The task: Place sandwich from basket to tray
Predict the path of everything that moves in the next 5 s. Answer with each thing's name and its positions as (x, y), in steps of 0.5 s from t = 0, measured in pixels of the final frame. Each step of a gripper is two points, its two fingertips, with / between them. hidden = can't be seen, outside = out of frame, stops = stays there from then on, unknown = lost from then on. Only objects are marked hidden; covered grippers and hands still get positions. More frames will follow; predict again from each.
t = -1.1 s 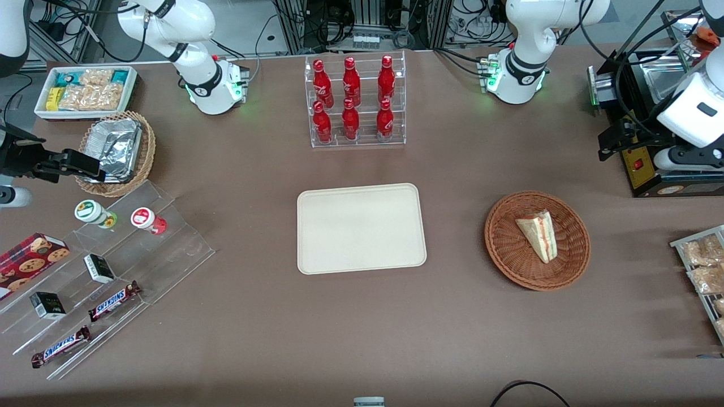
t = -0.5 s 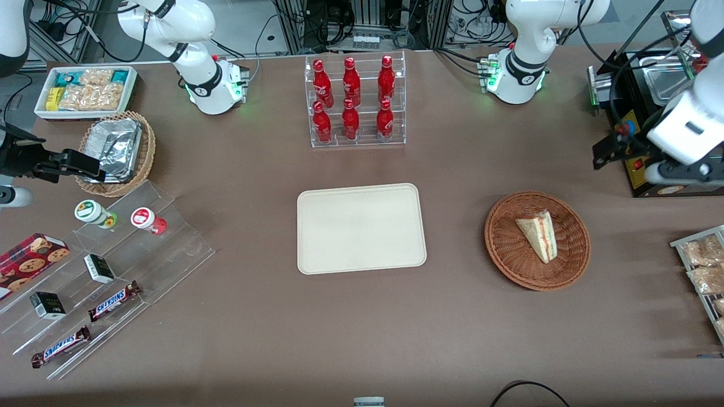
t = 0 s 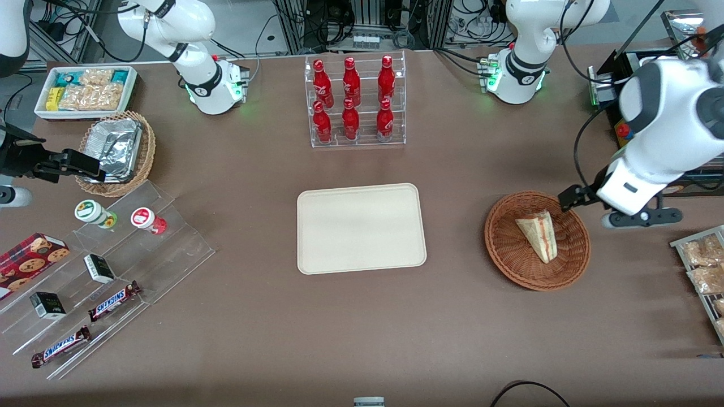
triangular sandwich: (539, 235) (539, 236) (539, 238) (539, 239) (534, 239) (510, 235) (462, 231) (398, 229) (378, 226) (364, 223) (362, 223)
right gripper: (563, 209)/(584, 203) (547, 222)/(569, 219) (535, 232)/(559, 231) (537, 235)/(557, 233) (532, 237)/(550, 234) (504, 233)/(522, 231) (454, 232)/(472, 230) (390, 232)/(408, 232) (370, 230)/(387, 230) (355, 228)/(373, 228) (365, 224)/(385, 224)

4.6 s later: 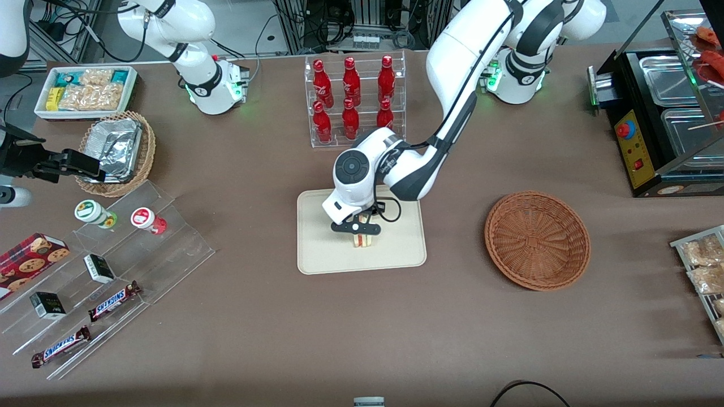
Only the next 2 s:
right gripper: (353, 227)/(371, 227) (367, 224)/(388, 224) (382, 220)/(405, 220) (449, 208)/(472, 207) (527, 195)/(551, 191)

